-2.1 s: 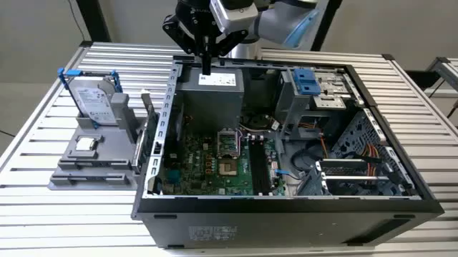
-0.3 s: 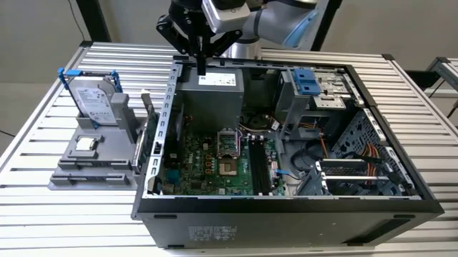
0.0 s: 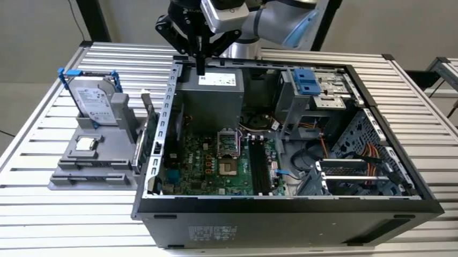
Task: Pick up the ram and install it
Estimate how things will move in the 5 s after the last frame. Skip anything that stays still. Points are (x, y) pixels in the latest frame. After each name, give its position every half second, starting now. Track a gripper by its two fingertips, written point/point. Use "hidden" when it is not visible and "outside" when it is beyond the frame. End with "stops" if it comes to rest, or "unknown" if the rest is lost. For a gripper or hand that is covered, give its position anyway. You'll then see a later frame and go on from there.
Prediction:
gripper: (202, 73)/(202, 73) (201, 73)/(201, 73) (198, 73)/(198, 73) (196, 73)/(196, 73) (194, 73)/(194, 73) (191, 73)/(191, 73) (189, 73)/(189, 73) (187, 73)/(187, 73) (185, 73)/(185, 73) (183, 73)/(183, 73) (181, 73)/(181, 73)

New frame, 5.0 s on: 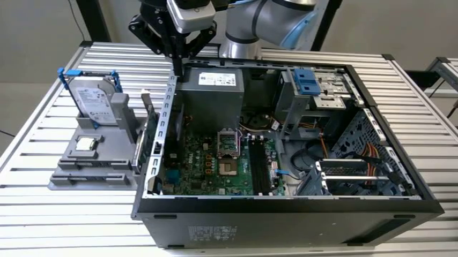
gripper: (181, 73)/(181, 73) (179, 73)/(179, 73) (177, 73)/(177, 73) (175, 73)/(175, 73) (172, 73)/(172, 73) (170, 73)/(170, 73) (168, 73)/(168, 73) (166, 73)/(166, 73) (164, 73)/(164, 73) (161, 73)/(161, 73) (158, 73)/(158, 73)

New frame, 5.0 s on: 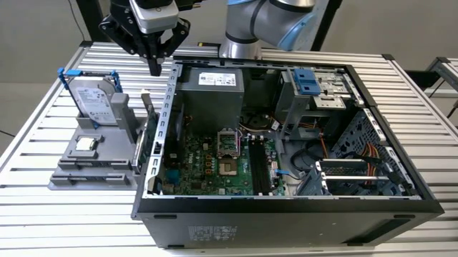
gripper: (158, 73)/(158, 73) (154, 73)/(154, 73) (151, 73)/(151, 73) (147, 73)/(147, 73) (145, 73)/(145, 73) (142, 73)/(142, 73) (140, 73)/(140, 73) (138, 73)/(138, 73) (135, 73)/(135, 73) (132, 73)/(132, 73) (129, 73)/(129, 73)

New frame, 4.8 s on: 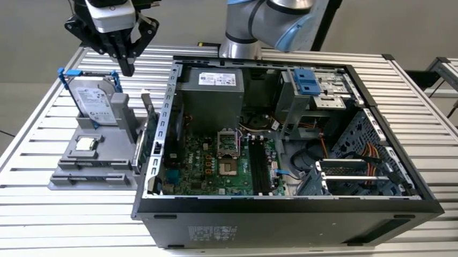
gripper: (131, 73)/(131, 73) (127, 73)/(127, 73) (123, 73)/(123, 73) (119, 73)/(119, 73) (115, 73)/(115, 73) (111, 73)/(111, 73) (107, 73)/(107, 73) (103, 73)/(103, 73) (98, 73)/(98, 73) (94, 73)/(94, 73) (90, 73)/(90, 73)

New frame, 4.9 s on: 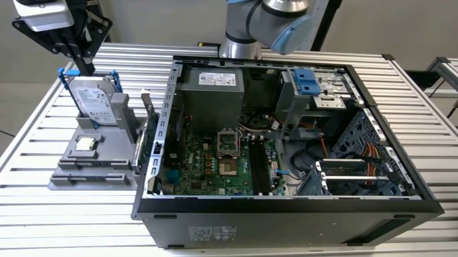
gripper: (91, 73)/(91, 73) (87, 73)/(87, 73) (83, 73)/(83, 73) (79, 73)/(79, 73) (75, 73)/(75, 73) (71, 73)/(71, 73) (67, 73)/(67, 73) (64, 73)/(64, 73) stops

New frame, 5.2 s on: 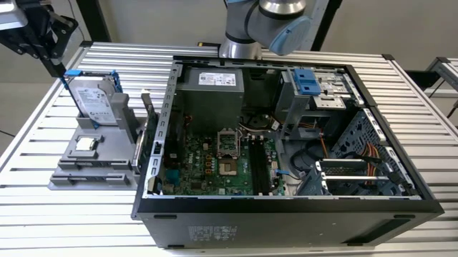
gripper: (60, 74)/(60, 74) (60, 75)/(60, 75) (59, 76)/(59, 76) (58, 78)/(58, 78) (57, 79)/(57, 79) (56, 80)/(56, 80) (55, 81)/(55, 81) (54, 83)/(54, 83) (53, 84)/(53, 84) (52, 86)/(52, 86) (51, 88)/(51, 88)

